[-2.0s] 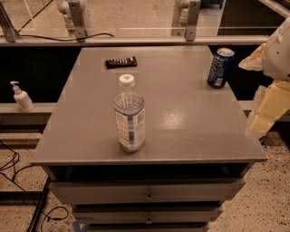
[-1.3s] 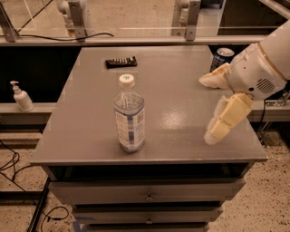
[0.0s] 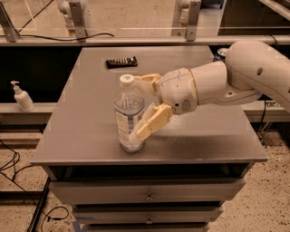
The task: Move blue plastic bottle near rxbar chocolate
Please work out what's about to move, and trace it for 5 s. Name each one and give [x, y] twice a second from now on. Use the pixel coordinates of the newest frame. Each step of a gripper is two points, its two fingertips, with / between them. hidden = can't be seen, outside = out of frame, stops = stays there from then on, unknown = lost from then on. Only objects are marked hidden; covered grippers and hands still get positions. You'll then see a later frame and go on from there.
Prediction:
clear plastic bottle with blue label: [130, 116] [130, 116] [134, 102] [138, 86] [137, 80] [137, 65] [138, 45] [139, 30] [145, 31] [144, 36] [144, 40]
robot gripper with yellow fingers: [132, 140]/[129, 82] [123, 134]/[128, 92] [126, 114]/[134, 82] [130, 98]/[138, 66] [129, 93]/[138, 60] [128, 78]/[138, 47] [128, 55]/[138, 30] [128, 37]/[137, 17] [134, 34]/[143, 18] [133, 40]/[143, 25] [133, 42]/[143, 29]

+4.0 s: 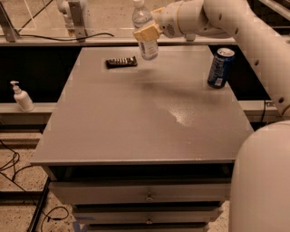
clear plastic bottle with blue label: [145, 31] [144, 36] [144, 40] [144, 42] stops
robot gripper with yellow fingers: [134, 34]/[143, 18] [133, 40]/[143, 25] [133, 42]/[143, 29] [133, 44]/[143, 31] [133, 44]/[143, 32] [133, 44]/[143, 32] [133, 50]/[144, 30] [133, 56]/[145, 26] [145, 55]/[158, 18] [163, 56]/[178, 12] [188, 63]/[204, 14]

